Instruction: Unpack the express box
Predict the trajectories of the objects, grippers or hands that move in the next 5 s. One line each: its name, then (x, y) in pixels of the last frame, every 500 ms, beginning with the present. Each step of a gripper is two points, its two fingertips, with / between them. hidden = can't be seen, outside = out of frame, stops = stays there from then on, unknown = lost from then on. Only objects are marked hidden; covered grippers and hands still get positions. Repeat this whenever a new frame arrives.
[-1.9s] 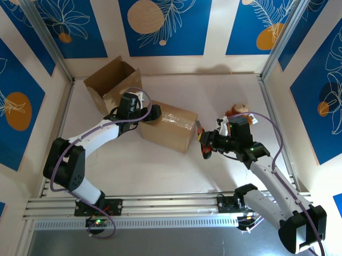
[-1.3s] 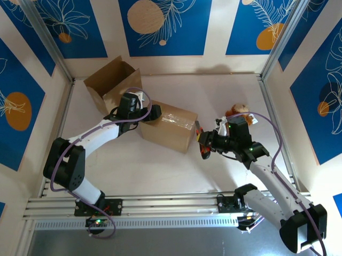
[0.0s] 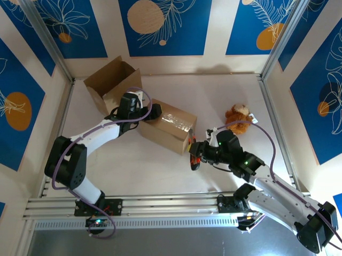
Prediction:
taped cardboard box: (168, 126) (168, 126) (169, 125) (169, 125) (165, 128) (172, 130) (175, 133) (174, 133) (173, 133) (167, 129) (163, 125)
red and black utility knife: (193, 151) (192, 157) (215, 146) (200, 161) (189, 151) (192, 114) (180, 101) (202, 130) (209, 146) (198, 141) (193, 139)
robot's left gripper: (145, 112)/(159, 110) (146, 111)/(160, 109) (141, 103)/(157, 102) (158, 82)/(169, 85) (149, 100)/(160, 105) (137, 121)/(148, 126) (135, 137)/(149, 142) (121, 122)/(142, 126) (140, 109)/(158, 110) (136, 117)/(154, 115) (137, 113)/(154, 109)
robot's right gripper: (187, 149)/(189, 151) (186, 155)/(188, 156) (210, 143)/(212, 145) (197, 160)/(200, 161) (188, 150)/(192, 152) (189, 116)/(192, 117) (177, 102)/(180, 103) (216, 110)/(220, 111) (210, 149)/(214, 150) (197, 137)/(200, 137) (192, 140)/(195, 140)

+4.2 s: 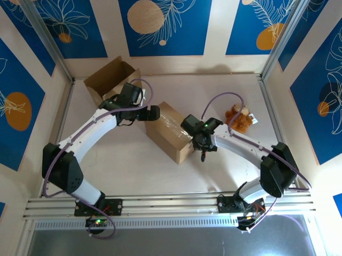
taped cardboard box: (173, 132) (164, 126) (163, 124) (164, 125) (162, 123) (163, 121) stops
red and black utility knife: (204, 145) (195, 138) (192, 140) (205, 140) (198, 132) (197, 129) (195, 129) (195, 129) (194, 130) (196, 128) (197, 140)
robot's left gripper: (138, 114)/(156, 114) (136, 116)/(154, 112) (137, 110)/(154, 107) (132, 104)/(151, 101) (130, 106)/(149, 102) (135, 106)/(152, 102) (136, 105)/(153, 101) (134, 104)/(151, 100) (138, 101)/(154, 98) (137, 102)/(153, 99) (135, 103)/(152, 99)
robot's right gripper: (204, 145)/(208, 145) (195, 137)/(198, 137) (191, 140)/(195, 140) (204, 140)/(207, 141) (195, 132)/(199, 133) (195, 128)/(199, 128) (193, 129)/(197, 129) (192, 129)/(196, 129) (192, 129)/(196, 129) (194, 127)/(197, 127) (197, 138)/(200, 139)

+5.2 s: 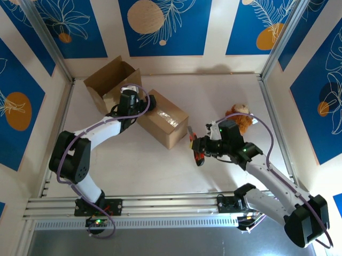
red and black utility knife: (196, 147) (191, 144) (191, 142) (190, 141) (188, 140) (185, 139) (183, 139) (182, 140) (186, 137) (198, 130) (209, 123)
robot's right gripper: (190, 146)/(193, 147) (185, 142)/(186, 143) (185, 140)/(186, 142) (183, 139)/(185, 140) (182, 138)/(184, 140) (178, 138)/(180, 139) (177, 138)/(178, 140) (176, 139)/(177, 140) (174, 139)/(176, 140) (171, 141)/(173, 143) (203, 124)/(204, 126)

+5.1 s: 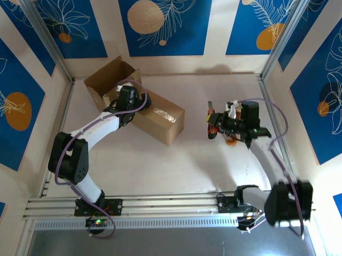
taped cardboard box: (158, 116) (158, 118) (158, 118) (158, 118) (160, 116) (163, 114) (164, 116) (169, 115) (165, 116) stops
red and black utility knife: (212, 122) (205, 126) (201, 129) (199, 130) stops
robot's left gripper: (129, 105)/(146, 99) (119, 98)/(139, 94) (112, 109)/(132, 107) (110, 129)/(130, 126) (113, 138)/(131, 134) (123, 118)/(140, 114) (126, 123)/(142, 119) (126, 108)/(143, 102) (140, 116)/(154, 109) (145, 118)/(158, 110) (147, 119)/(160, 111)
robot's right gripper: (206, 120)/(207, 121) (199, 128)/(201, 129) (197, 129)/(199, 131) (196, 128)/(202, 136) (199, 116)/(215, 125) (174, 101)/(187, 106) (172, 115)/(184, 121) (177, 111)/(191, 119) (170, 116)/(183, 123) stops

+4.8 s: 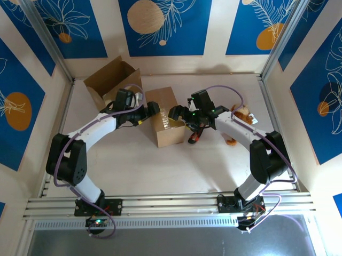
taped cardboard box: (165, 117) (165, 117) (165, 117) (165, 117) (165, 116) (166, 116) (167, 115) (169, 116) (171, 116) stops
robot's right gripper: (169, 117)/(183, 125) (169, 118)/(183, 126) (164, 112)/(183, 113) (167, 115)/(185, 113) (168, 113)/(184, 108) (168, 113)/(182, 107) (172, 113)/(177, 111) (177, 113)/(178, 112) (178, 112)/(179, 112) (192, 101)/(192, 101) (197, 106)/(202, 104)

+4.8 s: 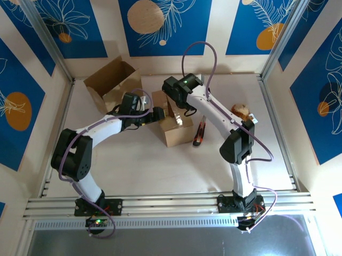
robot's left gripper: (149, 121)/(163, 116) (149, 120)/(163, 116) (149, 121)/(163, 116) (150, 121)/(163, 116) (150, 121)/(164, 116) (151, 122)/(165, 118) (152, 122)/(166, 118) (145, 101)/(163, 103) (150, 115)/(171, 121) (156, 123)/(175, 131) (146, 120)/(163, 126)
robot's right gripper: (209, 99)/(210, 99) (178, 116)/(192, 110) (176, 119)/(189, 113) (183, 115)/(191, 111) (188, 110)/(189, 110) (197, 110)/(198, 110) (197, 112)/(198, 112) (193, 114)/(194, 114) (189, 116)/(190, 116) stops

